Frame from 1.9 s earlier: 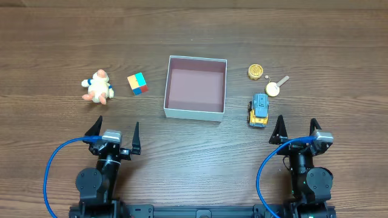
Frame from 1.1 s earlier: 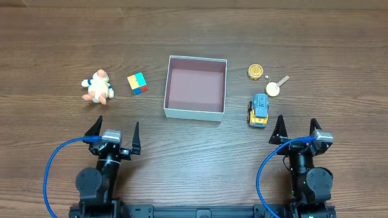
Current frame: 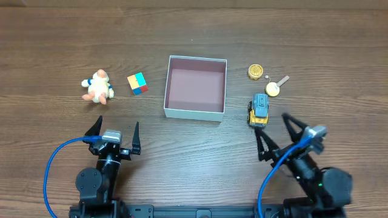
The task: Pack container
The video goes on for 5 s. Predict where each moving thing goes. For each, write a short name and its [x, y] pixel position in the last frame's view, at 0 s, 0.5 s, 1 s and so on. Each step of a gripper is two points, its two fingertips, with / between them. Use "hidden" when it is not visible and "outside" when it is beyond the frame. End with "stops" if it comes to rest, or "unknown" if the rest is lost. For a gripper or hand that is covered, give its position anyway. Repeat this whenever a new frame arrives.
blue and yellow toy truck: [259, 110] [259, 110] [259, 110] [259, 110] [259, 110] [259, 110] [259, 110] [259, 110] [252, 99] [244, 85] [211, 77]
robot's right gripper: [256, 129]/[282, 116] [260, 79]/[290, 80] [262, 93]/[293, 91] [254, 95]/[283, 97] [250, 100]/[278, 104] [251, 100]/[278, 104] [244, 101]/[272, 102] [245, 104]/[272, 105] [254, 104]/[266, 105] [257, 84]/[269, 85] [207, 69]/[220, 69]

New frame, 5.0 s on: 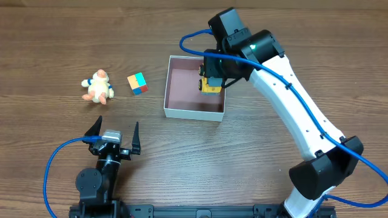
blue and yellow toy truck: [211, 77] [192, 91] [182, 82] stops
robot's right gripper: [207, 69]/[220, 69] [201, 80]/[215, 80] [245, 48]/[276, 55] [270, 58]/[292, 77] [277, 65]/[295, 85] [272, 74]/[291, 92] [272, 75]/[290, 93] [272, 74]/[290, 92] [274, 75]/[289, 89] [274, 76]/[290, 90] [276, 78]/[289, 90]

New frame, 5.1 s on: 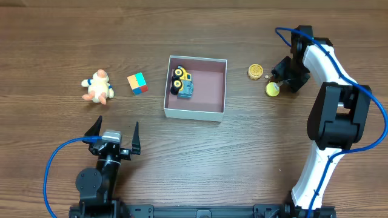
small rattle drum with wooden handle: [275, 87] [275, 87] [275, 87] [275, 87] [275, 87] [277, 83] [282, 74] [233, 81] [206, 86] [203, 88] [201, 89]
robot's right gripper: [277, 79]/[288, 89] [277, 81]/[281, 85] [278, 80]/[284, 85] [278, 79]/[285, 85] [279, 80]/[286, 86] [280, 83]/[283, 85] [287, 74]/[287, 74] [229, 64]/[230, 64] [216, 63]/[239, 67] [252, 55]/[278, 64] [249, 67]/[275, 73]

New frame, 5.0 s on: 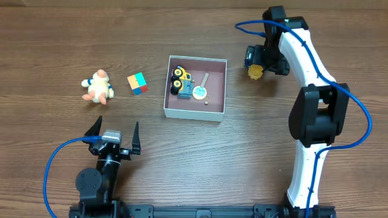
round yellow patterned disc: [255, 71] [255, 71] [255, 71] [255, 71] [255, 71] [253, 71] [243, 66] [231, 69] [214, 95] stops
robot's right gripper: [249, 67]/[275, 73] [248, 70]/[273, 73] [247, 68]/[273, 71] [243, 69]/[269, 71] [239, 74]/[264, 75] [250, 72]/[268, 73] [254, 74]/[266, 76] [212, 70]/[228, 67] [211, 67]/[239, 66] [246, 69]/[281, 72] [285, 107]/[320, 117]

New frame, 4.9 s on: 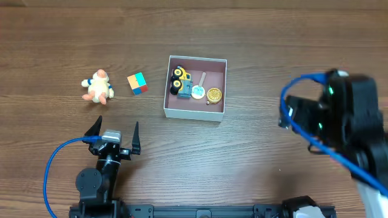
robot's left gripper: [102, 118]/[136, 123] [103, 118]/[136, 123] [103, 118]/[136, 123] [103, 118]/[136, 123] [102, 117]/[136, 122] [121, 121]/[147, 126] [89, 120]/[124, 116] [80, 91]/[115, 81] [68, 94]/[96, 83] [82, 90]/[111, 86] [96, 99]/[115, 97]
robot's right gripper: [282, 105]/[319, 113] [271, 98]/[300, 108] [266, 104]/[293, 114] [272, 103]/[299, 114] stops

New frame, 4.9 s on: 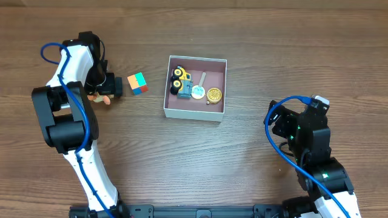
cream plush duck: [100, 87] [89, 65] [141, 75] [192, 86] [202, 88] stops
robot's left gripper: [92, 99]/[119, 97] [91, 74]/[102, 73] [164, 51]/[181, 55] [196, 85]/[216, 89] [160, 58]/[191, 57] [105, 74]/[136, 68] [112, 83]/[142, 81] [130, 96]/[153, 78] [126, 88]/[149, 72] [122, 84]/[148, 72] [127, 90]/[152, 80]

